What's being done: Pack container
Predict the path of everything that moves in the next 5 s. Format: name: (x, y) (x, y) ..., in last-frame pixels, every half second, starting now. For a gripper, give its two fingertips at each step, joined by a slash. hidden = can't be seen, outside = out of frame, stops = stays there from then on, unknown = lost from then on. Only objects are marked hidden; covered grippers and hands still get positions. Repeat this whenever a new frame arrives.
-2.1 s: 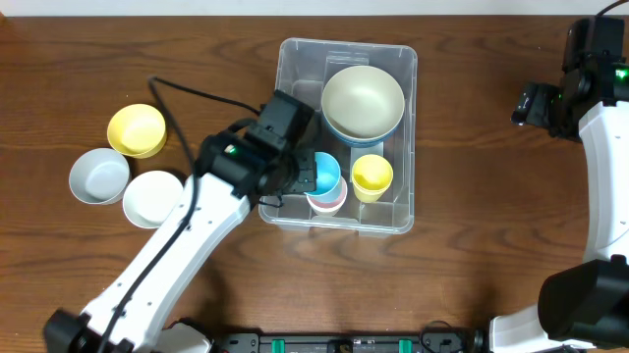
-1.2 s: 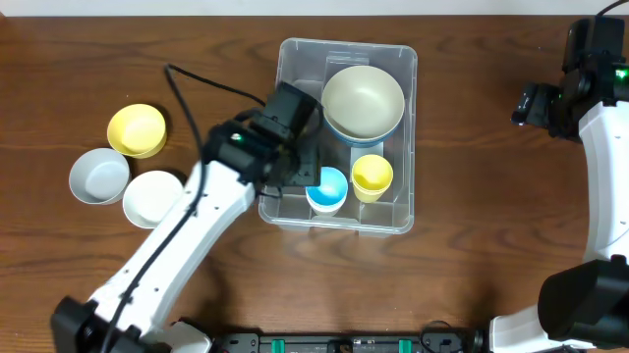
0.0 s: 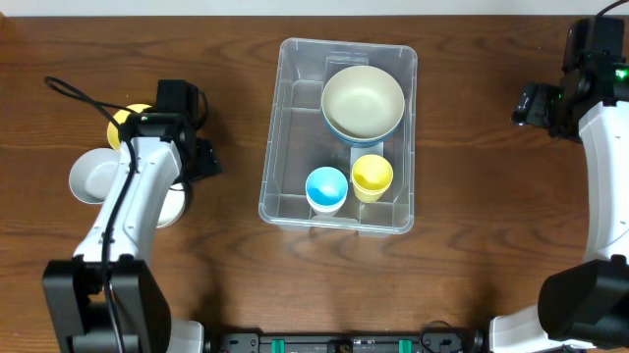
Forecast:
small white bowl: (153, 199) (153, 199) (153, 199) (153, 200) (153, 201) (156, 203) (203, 143) (262, 115) (303, 117) (309, 139) (313, 155)
robot's left gripper: (160, 181)/(203, 167) (167, 185)/(204, 173) (170, 182)/(202, 171) (163, 198)/(190, 185) (181, 191)/(182, 191) (182, 186)/(183, 186) (217, 135)/(218, 135) (323, 123)/(324, 123) (329, 133)/(330, 134) (314, 131)/(335, 145) (229, 105)/(257, 110)

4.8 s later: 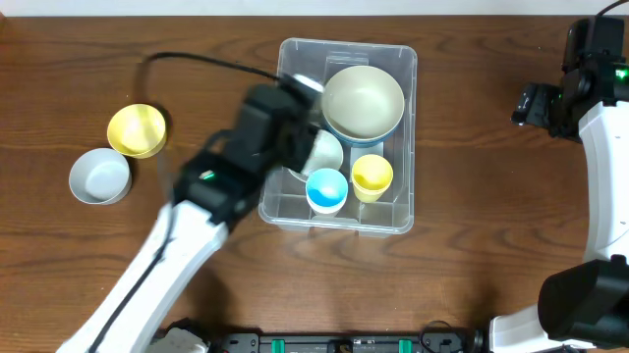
small yellow bowl: (137, 130) (137, 130) (137, 130) (137, 130) (137, 130) (135, 135) (172, 130) (233, 119) (281, 130) (308, 145) hidden
robot's left gripper: (291, 112)/(315, 125) (163, 119)/(199, 110) (149, 146)/(186, 116) (151, 126)/(185, 113) (156, 126)/(184, 128) (165, 140)/(170, 141) (164, 112)/(165, 112) (269, 121)/(270, 121) (329, 151)/(330, 151) (340, 155)/(341, 156) (332, 148)/(346, 156)

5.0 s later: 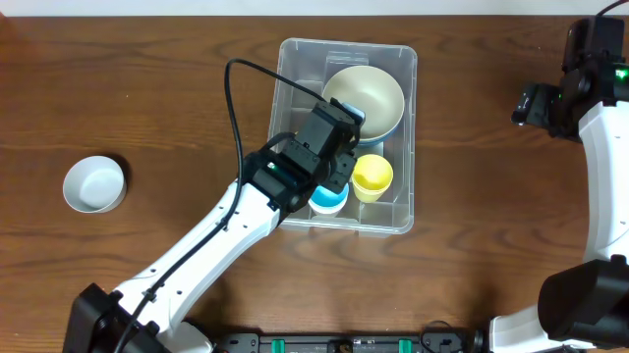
small yellow bowl: hidden (310, 151) (302, 155) (299, 154) (294, 136) (299, 132) (305, 143) (312, 153) stops
robot's left gripper: (332, 148)/(346, 156) (335, 152)/(337, 154) (331, 158)/(334, 160) (329, 158)/(329, 159) (327, 144)/(327, 145) (331, 141)/(332, 141) (319, 131)/(339, 144) (208, 135)/(233, 136) (94, 162)/(121, 146) (91, 172)/(123, 153) (107, 177)/(137, 159)

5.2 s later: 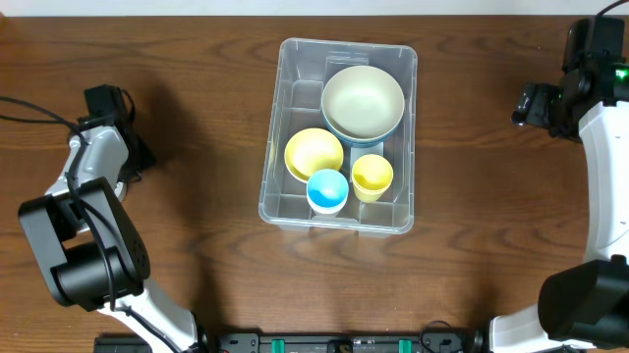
small grey bowl: (94, 184) (103, 186) (153, 136) (249, 113) (299, 132) (310, 149) (313, 154) stops
robot's left gripper: (115, 176)/(138, 163) (128, 173)/(129, 173) (150, 103)/(151, 103) (298, 129)/(299, 130) (333, 157)/(333, 158) (321, 144)/(336, 158) (308, 142)/(322, 153) (252, 126)/(263, 126) (287, 141)/(288, 141) (290, 162)/(291, 162) (304, 166)/(305, 166)

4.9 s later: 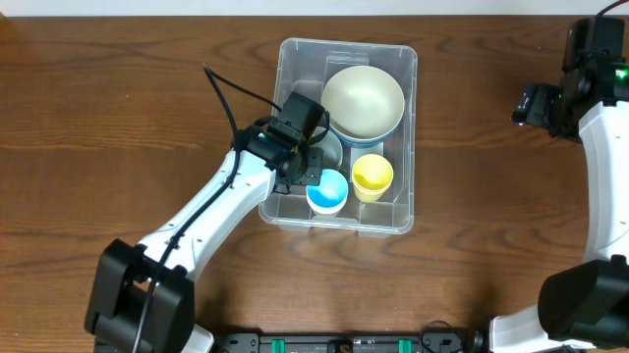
robot's left gripper: (304, 168)/(305, 168) (297, 151)/(298, 151) (175, 122)/(224, 104) (157, 124)/(206, 104) stops
robot's right gripper: (530, 115)/(588, 132) (530, 115)/(588, 132) (530, 115)/(588, 132) (530, 115)/(588, 132) (530, 115)/(588, 132) (531, 111)/(591, 129) (571, 128)/outside outside (543, 191)/(618, 197) (472, 184)/(530, 186) (458, 195)/(512, 196)

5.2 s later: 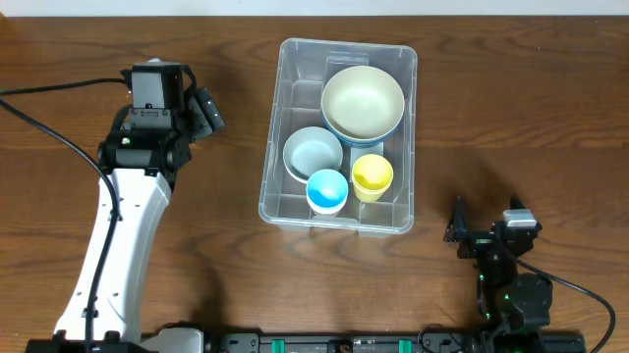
robot's left gripper: (157, 124)/(206, 104) (157, 124)/(206, 104) (157, 124)/(206, 104) (156, 147)/(206, 127) (95, 249)/(158, 232) (105, 316)/(165, 304) (135, 241)/(186, 227) (166, 192)/(217, 189) (175, 195)/(227, 197) stops

